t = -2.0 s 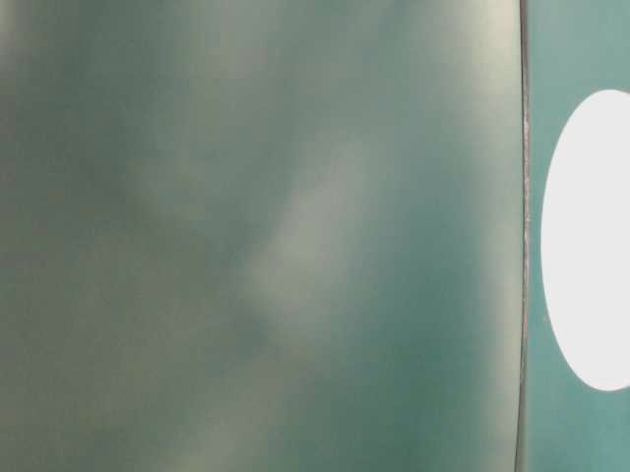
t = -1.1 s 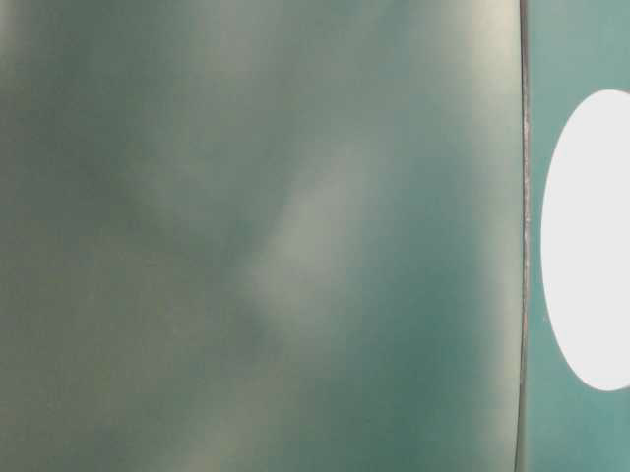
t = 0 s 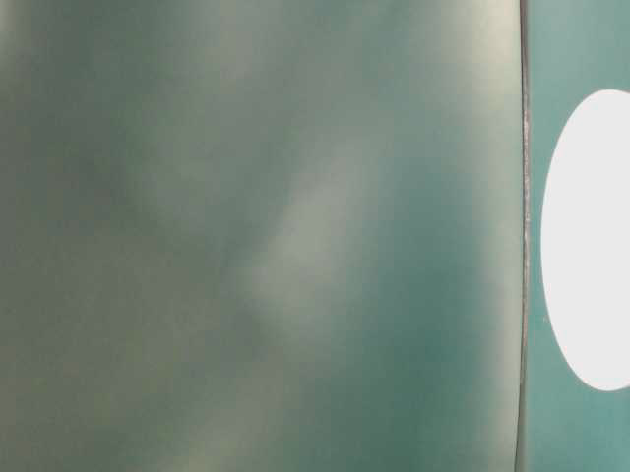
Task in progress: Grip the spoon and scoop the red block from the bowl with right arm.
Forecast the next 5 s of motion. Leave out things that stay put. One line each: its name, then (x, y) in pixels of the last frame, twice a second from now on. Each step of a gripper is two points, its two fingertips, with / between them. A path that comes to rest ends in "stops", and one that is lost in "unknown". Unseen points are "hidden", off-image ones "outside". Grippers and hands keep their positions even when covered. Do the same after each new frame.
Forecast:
red plastic spoon: hidden hidden hidden hidden hidden hidden hidden hidden (469, 94) (399, 143) (455, 146)
black robot gripper: outside outside outside outside outside outside outside outside (458, 18)/(439, 25) (384, 83)/(370, 90) (427, 99)/(415, 109)

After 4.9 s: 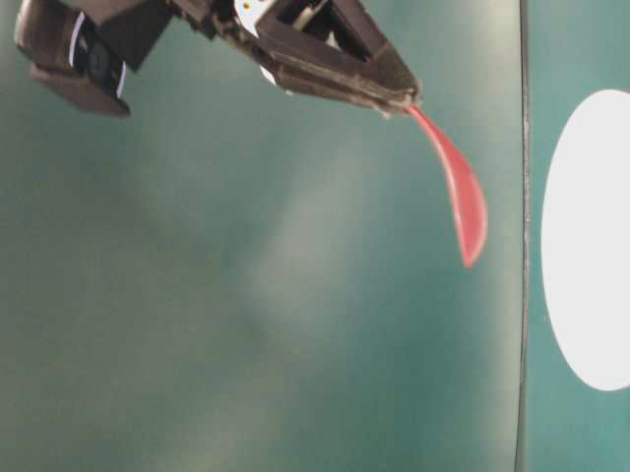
red plastic spoon: (441, 149) (506, 135) (516, 142) (551, 132) (580, 126) (577, 186) (568, 244) (554, 258) (538, 257) (545, 255) (554, 247)
small orange-red block: hidden hidden hidden hidden hidden hidden (624, 336) (622, 339) (606, 344) (610, 341) (615, 336)
black robot gripper: (415, 100)/(404, 109) (467, 94)/(458, 109) (475, 108)/(469, 123) (510, 109)/(506, 121) (556, 111)/(552, 121) (549, 167)/(545, 174) (536, 222)/(532, 228) (527, 242)/(523, 247) (501, 234)/(497, 239) (512, 233)/(508, 238) (528, 224)/(523, 230)

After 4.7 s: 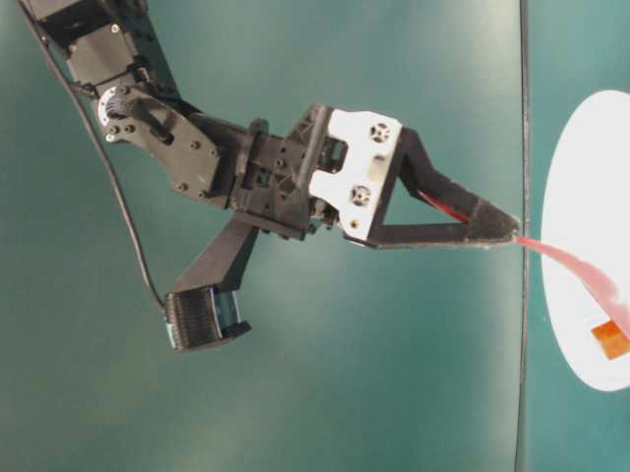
red plastic spoon: (548, 255) (559, 241) (570, 226) (581, 220) (586, 214) (578, 209) (558, 196) (557, 188) (514, 204) (455, 203) (377, 194)
small orange-red block: (612, 339) (617, 333) (622, 326) (625, 319) (627, 311) (612, 301) (574, 279) (566, 268) (512, 283) (451, 280) (377, 263)
black robot gripper: (518, 232)/(513, 237) (537, 218)/(531, 224) (556, 205)/(550, 210) (571, 200)/(565, 206) (578, 193)/(572, 201) (562, 176)/(553, 185) (542, 151)/(530, 161) (546, 142)/(532, 151) (507, 158)/(492, 167) (449, 157)/(434, 165) (370, 144)/(355, 152)

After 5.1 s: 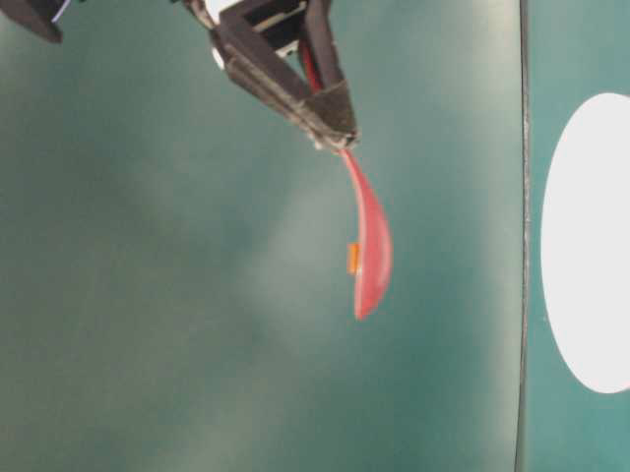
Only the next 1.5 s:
red plastic spoon: (360, 192) (343, 192) (326, 192) (309, 192)
small orange-red block: (360, 259) (345, 259) (330, 259) (314, 260)
black robot gripper: (352, 142)/(338, 149) (335, 143)/(320, 151) (317, 144)/(302, 152) (300, 145)/(285, 153)

